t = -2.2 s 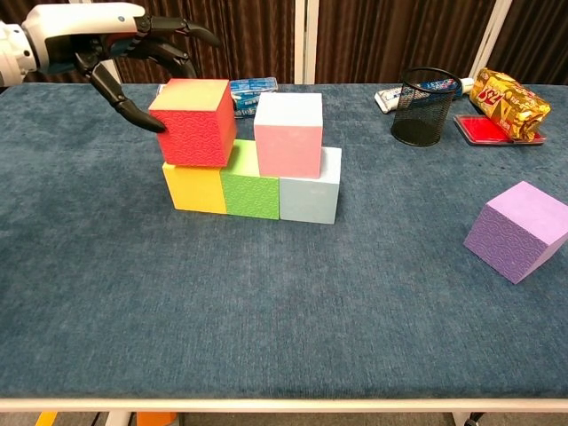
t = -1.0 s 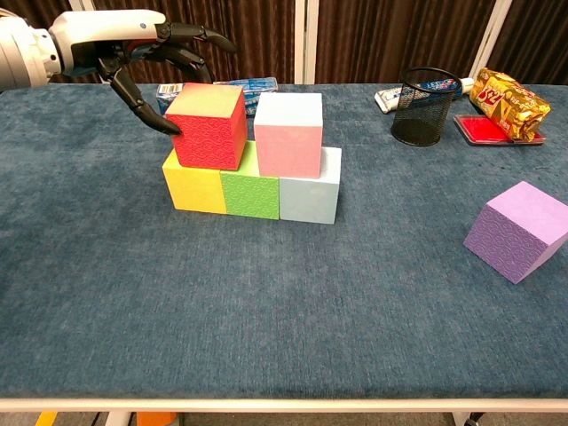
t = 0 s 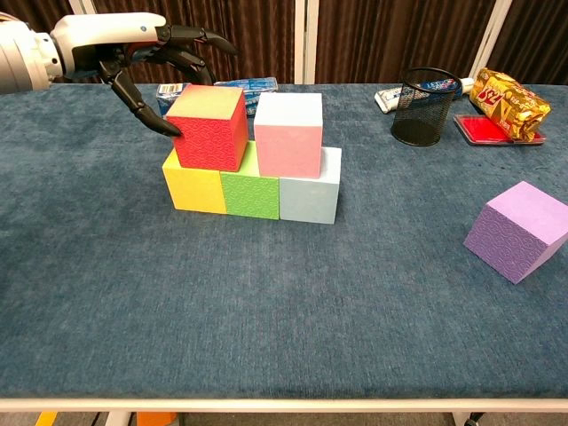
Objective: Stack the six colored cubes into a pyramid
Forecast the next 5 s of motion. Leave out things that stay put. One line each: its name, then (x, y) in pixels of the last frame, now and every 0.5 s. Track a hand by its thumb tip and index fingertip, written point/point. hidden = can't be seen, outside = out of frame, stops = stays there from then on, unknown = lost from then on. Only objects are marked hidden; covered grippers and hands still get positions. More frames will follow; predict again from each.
left robot hand: (179, 133)/(236, 53) (176, 135)/(233, 55) (178, 130)/(232, 57) (177, 133)/(232, 58) (171, 134)/(228, 56) (162, 128)/(218, 46) (93, 118)/(147, 32) outside outside outside outside
right robot hand: outside outside outside outside outside outside outside (403, 44)/(388, 0) (284, 91)/(264, 3) (243, 113)/(226, 18) (221, 124)/(207, 32)

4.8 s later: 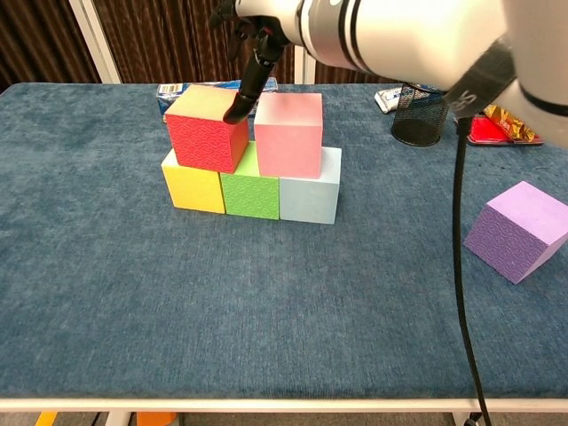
right robot hand: (227, 120)/(212, 27) (212, 131)/(199, 40) (207, 127)/(198, 37) (204, 123)/(190, 34) (210, 124)/(190, 36) (215, 126)/(195, 39) (213, 130)/(194, 44) (214, 135)/(193, 52) (212, 135)/(188, 50) (267, 122)/(232, 30) (305, 131)/(264, 40)

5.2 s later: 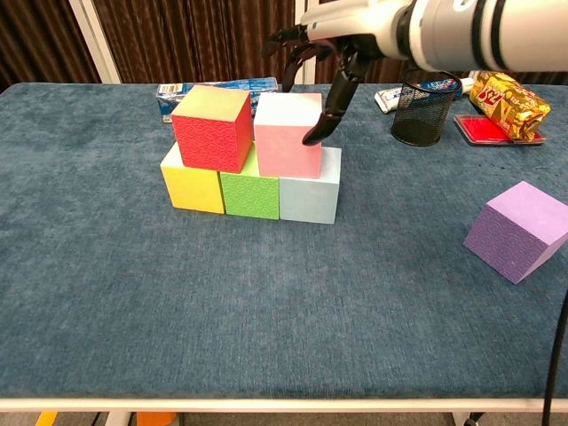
pink cube: (288, 134) (288, 133) (286, 130) (281, 132) (277, 134) stops
right robot hand: (305, 142)/(264, 55) (287, 138)/(256, 51) (285, 135)/(255, 47) (279, 137)/(251, 50) (275, 140)/(248, 53) (271, 140)/(246, 55) (274, 144)/(244, 59) (314, 121)/(278, 30) (458, 123)/(393, 25) (551, 127)/(517, 95) (565, 221)/(486, 150)

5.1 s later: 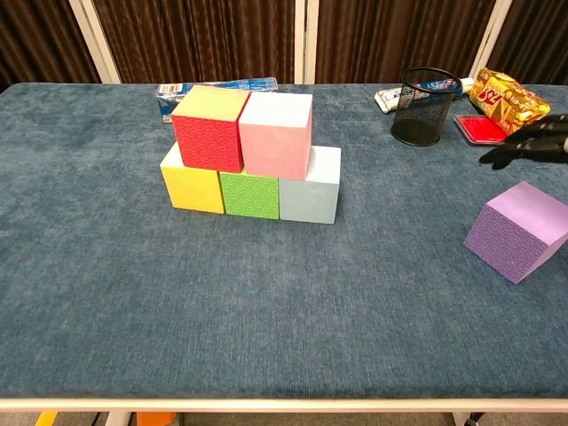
purple cube: (520, 231) (519, 174) (474, 65) (363, 32) (288, 40) (251, 41) (243, 49) (238, 54) (233, 59) (231, 63) (234, 65)
right robot hand: (566, 240)/(480, 161) (558, 186)/(466, 89) (507, 66)/(438, 0) (372, 22)/(346, 0) (288, 32)/(287, 0) (248, 36)/(263, 0) (240, 47)/(267, 0) (233, 53)/(270, 0) (228, 58)/(271, 0) (225, 62)/(273, 0) (228, 63)/(278, 0)

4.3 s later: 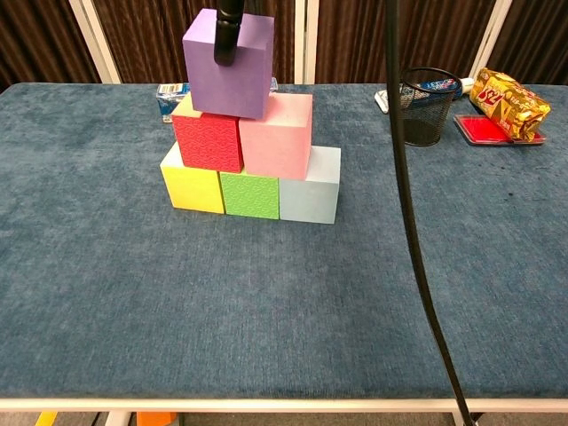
right robot hand: (224, 62)/(271, 0) (226, 63)/(276, 0) (228, 62)/(280, 0) (225, 65)/(279, 3) (224, 69)/(279, 9) (224, 71)/(278, 12) (219, 76)/(273, 9) (222, 83)/(271, 5) (228, 85)/(274, 5) outside outside

